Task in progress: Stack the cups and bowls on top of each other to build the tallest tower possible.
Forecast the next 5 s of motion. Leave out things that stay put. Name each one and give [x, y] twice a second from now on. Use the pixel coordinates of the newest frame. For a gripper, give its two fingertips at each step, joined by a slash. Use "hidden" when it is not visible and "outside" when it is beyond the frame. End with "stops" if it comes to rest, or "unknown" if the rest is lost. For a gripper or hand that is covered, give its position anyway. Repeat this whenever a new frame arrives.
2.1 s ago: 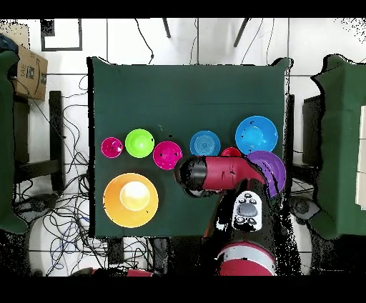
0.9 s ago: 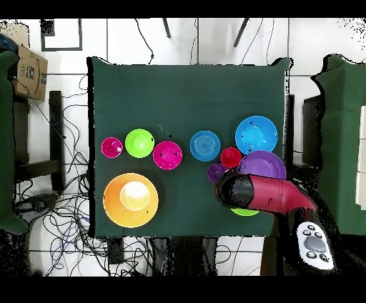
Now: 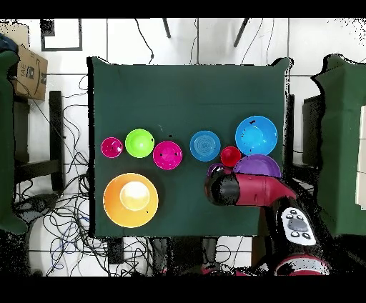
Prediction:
large purple bowl: [257, 178] [255, 178] [253, 177] [253, 177] [253, 177] [250, 188] [249, 196] [250, 194] [250, 194] [250, 195] [251, 198]
small purple cup: [217, 173] [217, 173] [217, 173] [217, 173] [217, 173] [214, 177] [214, 178] [218, 176] [219, 176] [221, 178] [223, 180]
gripper: [224, 172]/[233, 178] [218, 171]/[227, 176] [221, 174]/[230, 179] [224, 177]/[234, 182] [223, 179]/[233, 184] [221, 184]/[230, 189] [222, 181]/[230, 185] [225, 183]/[229, 184] [225, 183]/[229, 184] [229, 184]/[229, 184] [233, 189]/[233, 189]

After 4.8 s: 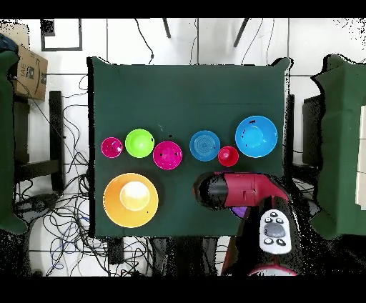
large purple bowl: [250, 196] [251, 200] [248, 201] [243, 199] [238, 195] [234, 189] [228, 179] [222, 169] [217, 161] [216, 157] hidden
gripper: [231, 187]/[231, 187] [234, 189]/[234, 189] [232, 191]/[232, 191] [226, 188]/[226, 188] [220, 184]/[220, 184] [216, 180]/[216, 180] [212, 170]/[212, 170] [205, 159]/[205, 159] [201, 154]/[202, 154] [197, 154]/[197, 154] [194, 151]/[194, 151]

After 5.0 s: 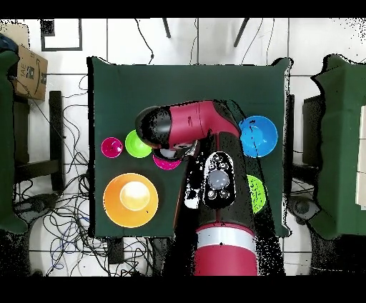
large purple bowl: hidden hidden [220, 146] [221, 145] [219, 146] [214, 152] [210, 159] [208, 157] [207, 155] [207, 153] [212, 151]
gripper: [194, 151]/[194, 151] [195, 147]/[195, 147] [202, 144]/[202, 144] [202, 140]/[203, 140] [201, 141]/[201, 141] [197, 145]/[197, 145] [191, 150]/[191, 150] [189, 145]/[189, 145] [188, 144]/[188, 144] [186, 144]/[187, 144] [192, 140]/[192, 140]

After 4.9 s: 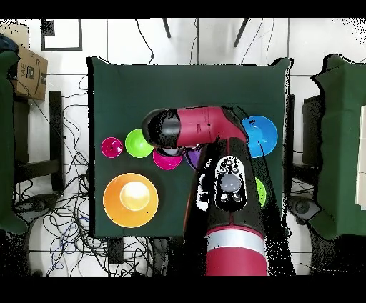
large purple bowl: [210, 150] [220, 154] [231, 161] [237, 163] [236, 165] [234, 169] [232, 171] [228, 171] [225, 169] stops
gripper: [189, 140]/[189, 140] [198, 143]/[198, 143] [211, 149]/[211, 149] [219, 151]/[219, 151] [217, 153]/[217, 153] [214, 158]/[215, 158] [212, 161]/[212, 161] [210, 162]/[210, 162] [206, 160]/[206, 160] [206, 159]/[206, 159] [207, 157]/[207, 157]

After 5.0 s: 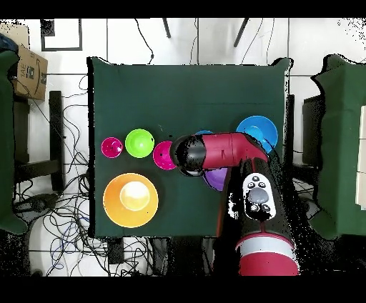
large purple bowl: [226, 169] [228, 170] [229, 170] [227, 171] [224, 171] [224, 172] [224, 172] [222, 173] [208, 177] stops
gripper: [207, 157]/[207, 157] [209, 159]/[209, 159] [210, 161]/[210, 161] [204, 159]/[215, 164] [204, 159]/[214, 164] [204, 159]/[214, 163] [208, 156]/[218, 161] [218, 151]/[228, 157] [220, 141]/[232, 147] [216, 136]/[227, 142] [213, 135]/[225, 141]

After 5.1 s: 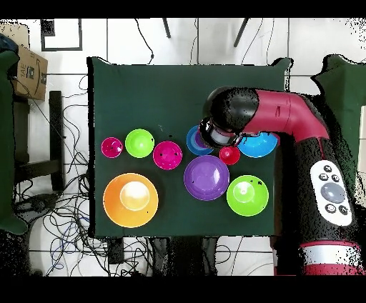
gripper: [213, 135]/[225, 141] [212, 137]/[224, 142] [206, 137]/[217, 142] [197, 138]/[208, 143] [185, 150]/[196, 154] [183, 160]/[194, 164] [177, 166]/[188, 170] [172, 172]/[183, 176] [172, 178]/[182, 182] [174, 184]/[184, 188] [179, 188]/[189, 191]

